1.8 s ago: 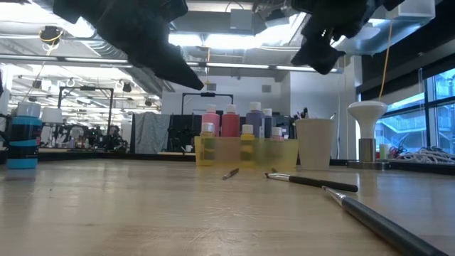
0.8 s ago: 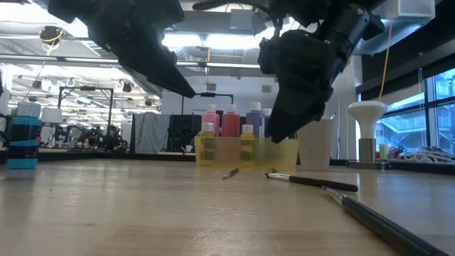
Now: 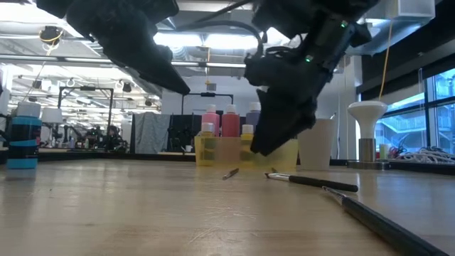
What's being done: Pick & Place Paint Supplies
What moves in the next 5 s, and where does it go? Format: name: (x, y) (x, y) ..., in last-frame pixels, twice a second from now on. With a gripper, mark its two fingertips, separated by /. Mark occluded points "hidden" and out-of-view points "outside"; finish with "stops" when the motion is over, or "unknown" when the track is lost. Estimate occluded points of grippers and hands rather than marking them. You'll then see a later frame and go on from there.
black-handled paintbrush: (313, 182) (313, 182) (313, 182) (313, 182) (313, 182) (311, 181) (330, 179) (342, 177) (345, 176) (343, 156) (341, 119)
robot's left gripper: (188, 93)/(180, 85) (180, 103)/(169, 97) (179, 103)/(169, 97) (179, 103)/(169, 97) (179, 103)/(169, 97) (179, 103)/(169, 97) (176, 101)/(163, 95) (175, 101)/(162, 95) (173, 104)/(159, 99) (173, 104)/(159, 99) (170, 105)/(156, 100)
robot's right gripper: (254, 150)/(263, 154) (261, 177)/(272, 179) (267, 181)/(276, 181) (266, 181)/(276, 182) (269, 182)/(278, 183) (275, 184)/(279, 185) (280, 185)/(280, 185) (276, 178)/(276, 178) (276, 170)/(276, 170) (272, 155)/(272, 155) (285, 89)/(285, 89)

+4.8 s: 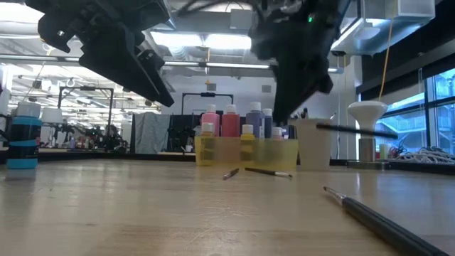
black-handled paintbrush: (343, 129) (336, 105) (329, 82) (322, 58) (314, 80) (317, 100) (315, 110) (314, 124) (312, 139) stops
robot's left gripper: (172, 105)/(158, 100) (165, 105)/(149, 100) (167, 105)/(147, 104) (158, 120)/(137, 121) (146, 131)/(120, 133) (152, 128)/(129, 134) (156, 128)/(135, 134) (156, 128)/(134, 134) (157, 127)/(136, 133) (157, 127)/(136, 132) (161, 114)/(136, 119)
robot's right gripper: (277, 122)/(277, 122) (310, 45)/(310, 45) (329, 24)/(329, 24) (306, 32)/(306, 32) (304, 53)/(304, 53) (307, 74)/(307, 74) (303, 86)/(303, 86) (303, 97)/(303, 97) (301, 96)/(304, 98) (291, 46)/(296, 57) outside

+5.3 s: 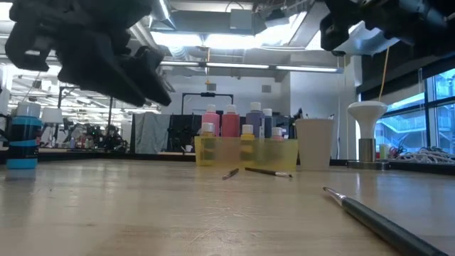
robot's left gripper: (169, 105)/(145, 105) (182, 88)/(150, 85) (162, 90)/(143, 90) (69, 70)/(66, 71) (44, 69)/(43, 69) (26, 85)/(5, 83) (41, 91)/(26, 88) (19, 99)/(3, 96) (36, 99)/(21, 88) (45, 98)/(34, 93) (49, 98)/(39, 95)
robot's right gripper: outside outside outside/(312, 7) outside/(309, 16) outside/(312, 11) outside/(312, 11) outside/(312, 13) outside/(312, 19) stops

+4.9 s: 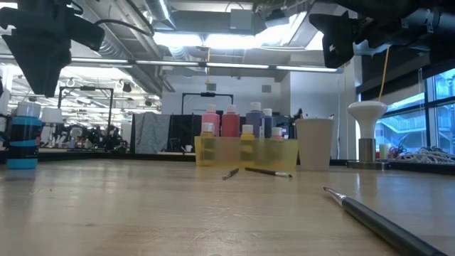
blue paint bottle: (25, 137) (25, 137) (25, 137) (25, 137) (25, 137) (25, 137) (25, 137) (25, 137) (28, 137) (25, 137) (33, 120)
robot's left gripper: (49, 98)/(39, 95) (38, 105)/(31, 104) (36, 111)/(30, 111) (39, 112)/(24, 111) (37, 127)/(6, 130) (42, 132)/(13, 136) (41, 136)/(12, 141) (40, 136)/(15, 140) (35, 137)/(21, 139) (27, 137)/(19, 139) (34, 127)/(28, 127)

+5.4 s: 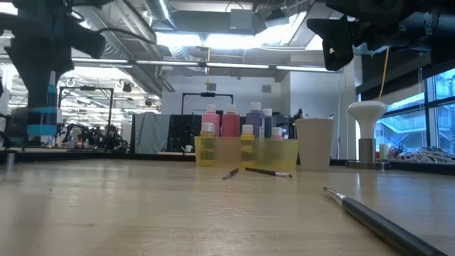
blue paint bottle: (43, 104) (73, 75) (122, 77) (170, 91) (218, 105) (230, 101) (232, 107) (230, 124) (229, 137) (228, 139) (227, 142)
robot's left gripper: (45, 107)/(39, 105) (75, 80)/(71, 76) (123, 81)/(119, 77) (183, 81)/(184, 76) (213, 103)/(218, 101) (226, 101)/(233, 99) (228, 108)/(234, 106) (224, 122)/(230, 121) (225, 133)/(231, 133) (225, 133)/(231, 133) (224, 139)/(229, 139)
robot's right gripper: (325, 3)/(308, 24) (325, 3)/(308, 24) (325, 4)/(308, 25) (327, 10)/(309, 30) (328, 22)/(310, 40) (331, 20)/(313, 35) (334, 29)/(316, 42) (334, 27)/(316, 41) (334, 32)/(316, 45) (334, 34)/(317, 46) (335, 38)/(318, 50)

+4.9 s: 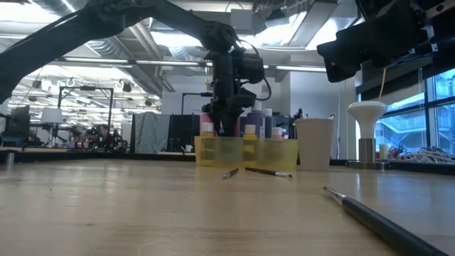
robot's left gripper: (224, 138)/(229, 138) (224, 143)/(229, 143) (224, 143)/(230, 144) (225, 143)/(231, 143) (225, 143)/(231, 143) (226, 143)/(232, 143) (225, 143)/(233, 143) (224, 142)/(231, 143) (224, 142)/(231, 143) (226, 130)/(234, 130) (219, 109)/(227, 107)

